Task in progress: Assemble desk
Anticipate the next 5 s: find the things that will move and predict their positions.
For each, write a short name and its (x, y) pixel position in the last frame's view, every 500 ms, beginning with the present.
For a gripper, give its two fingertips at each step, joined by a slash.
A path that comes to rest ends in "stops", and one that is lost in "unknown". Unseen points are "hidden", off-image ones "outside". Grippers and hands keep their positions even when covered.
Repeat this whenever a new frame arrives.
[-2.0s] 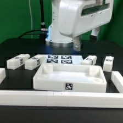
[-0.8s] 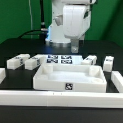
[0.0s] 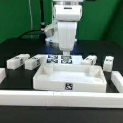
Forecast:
white square tabletop: (70, 78) (70, 78) (70, 78) (70, 78) (70, 79) (72, 80) (74, 82) (81, 85) (83, 85) (84, 86) (84, 86)
gripper: (66, 60)/(66, 54) (67, 62)/(67, 56) (65, 72)/(65, 65) (63, 74)/(64, 67) (63, 71)/(63, 70) (63, 71)/(63, 70) (66, 73)/(66, 72) (71, 76)/(71, 75) (72, 77)/(72, 75) (73, 74)/(74, 67) (88, 65)/(93, 60)

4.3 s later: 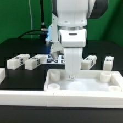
gripper: (72, 78)/(72, 72) (80, 67)/(84, 61) (89, 65)/(94, 60) (90, 63)/(104, 59) (90, 63)/(108, 60) (93, 61)/(112, 61) (96, 61)/(116, 62) (98, 60)/(118, 61) (96, 60)/(114, 61) (95, 61)/(114, 63) (98, 64)/(116, 65)

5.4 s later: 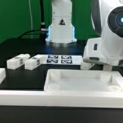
white table leg: (108, 64) (107, 61) (105, 59) (103, 53) (104, 47) (108, 47) (109, 47) (109, 48) (108, 49) (110, 50) (110, 55)
gripper: (102, 66)/(120, 67) (106, 67)/(114, 67) (101, 63)/(109, 64) (98, 51)/(106, 51) (100, 48)/(109, 48) (103, 44)/(114, 43) (104, 42)/(115, 41) (104, 38)/(116, 36) (100, 33)/(113, 31) (102, 32)/(115, 31) (103, 37)/(115, 37)

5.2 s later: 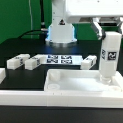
white table leg: (110, 57) (115, 62) (118, 66) (116, 71) stops
gripper: (104, 38)/(116, 37) (115, 43)/outside (115, 49)/outside (114, 53)/outside (110, 54)/outside (105, 49)/outside (105, 47)/outside (109, 52)/outside (109, 56)/outside (111, 56)/outside (114, 55)/outside

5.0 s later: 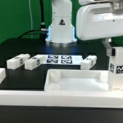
gripper: (114, 55)/outside (111, 55)/outside (109, 55)/(121, 55) (110, 54)/(119, 55) (113, 54)/(120, 56) (108, 54)/outside (106, 57)/outside (106, 58)/outside (109, 58)/outside (112, 57)/(122, 56) (110, 57)/(122, 57)

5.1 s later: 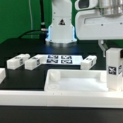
white table leg: (115, 71) (116, 71) (116, 71) stops
gripper: (110, 57)/(122, 57) (115, 56)/outside (109, 56)/outside (106, 57)/outside (107, 58)/outside (109, 59)/outside (114, 58)/outside (113, 58)/outside (112, 58)/outside (114, 57)/outside (109, 56)/outside

